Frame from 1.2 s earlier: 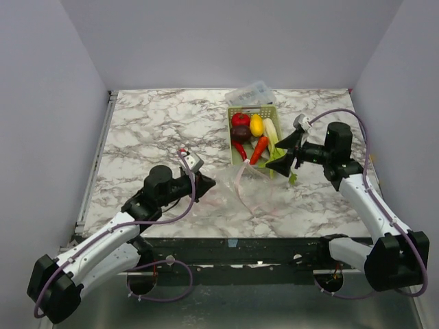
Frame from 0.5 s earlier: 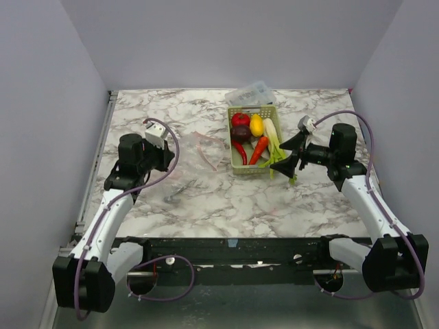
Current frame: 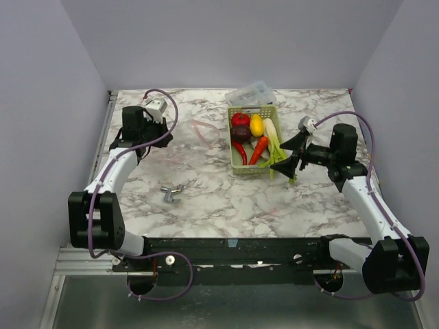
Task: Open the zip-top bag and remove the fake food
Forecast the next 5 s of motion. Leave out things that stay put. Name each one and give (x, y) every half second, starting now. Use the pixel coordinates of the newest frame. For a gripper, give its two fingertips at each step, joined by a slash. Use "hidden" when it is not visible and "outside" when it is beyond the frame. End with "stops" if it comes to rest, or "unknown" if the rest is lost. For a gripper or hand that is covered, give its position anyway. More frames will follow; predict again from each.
robot's left gripper: (172, 136)/(172, 136) (169, 133)/(179, 134) (157, 125)/(177, 128) (149, 142)/(172, 149) (156, 159)/(176, 165) (157, 167)/(177, 172) stops
robot's right gripper: (271, 165)/(280, 146) (272, 164)/(281, 146) (274, 163)/(283, 145) (281, 159)/(292, 142) (293, 151)/(308, 138) (296, 148)/(312, 137) (297, 149)/(313, 137) (300, 147)/(317, 134) (301, 144)/(319, 133) (306, 137)/(326, 131) (309, 133)/(330, 128)

